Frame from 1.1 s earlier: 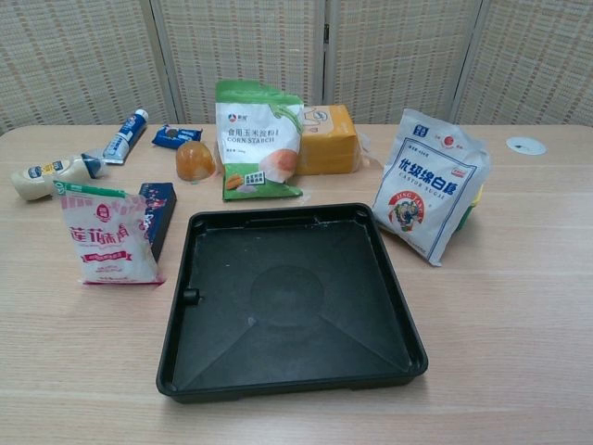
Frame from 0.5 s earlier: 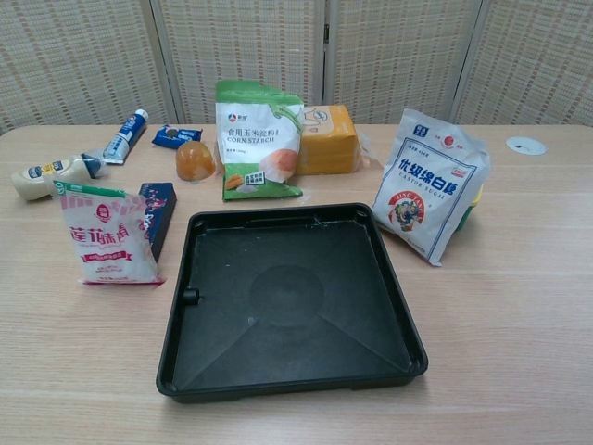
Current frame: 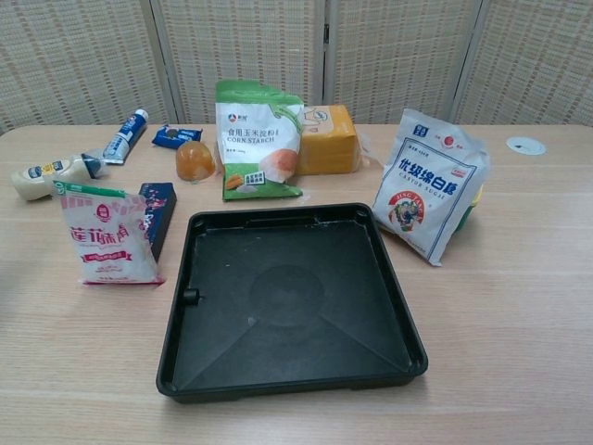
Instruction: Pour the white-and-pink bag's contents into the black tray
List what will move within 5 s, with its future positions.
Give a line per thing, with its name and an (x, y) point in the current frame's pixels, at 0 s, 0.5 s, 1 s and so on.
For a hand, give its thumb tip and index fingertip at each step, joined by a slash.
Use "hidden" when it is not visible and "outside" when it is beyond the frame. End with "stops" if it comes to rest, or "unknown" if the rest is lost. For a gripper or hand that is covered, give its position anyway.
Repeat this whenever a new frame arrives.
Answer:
white-and-pink bag: (109, 235) (109, 235) (109, 235) (112, 235) (118, 236) (124, 237) (131, 238) (132, 241) (118, 222) (114, 174) (161, 187)
five-fingered robot hand: outside (3, 271)/(23, 172) (50, 278)/(62, 186) (92, 283)/(98, 199) (113, 282)/(118, 206) (125, 276)/(126, 216) (135, 269)/(132, 227) (137, 263)/(129, 232) (121, 250)/(113, 213) (113, 206)/(108, 167) (154, 218)/(161, 180)

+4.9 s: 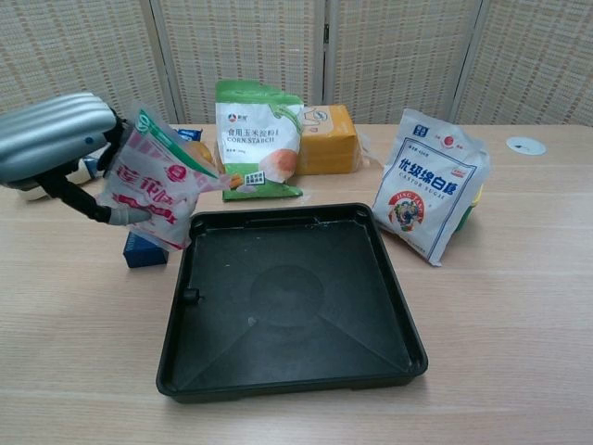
white-and-pink bag: (156, 183) (182, 205) (176, 216) (179, 221) (190, 214) (175, 189) (146, 191) (144, 211) (151, 224) (153, 226) (145, 230)
five-fingered robot hand: (150, 215)/(153, 176) (170, 230)/(193, 195) (165, 234)/(196, 208) (167, 239)/(198, 215) (180, 243)/(199, 206) (174, 220)/(175, 182) (149, 221)/(144, 184) (149, 239)/(145, 201) (152, 249)/(161, 199) (147, 251)/(175, 180) (125, 243)/(155, 167)

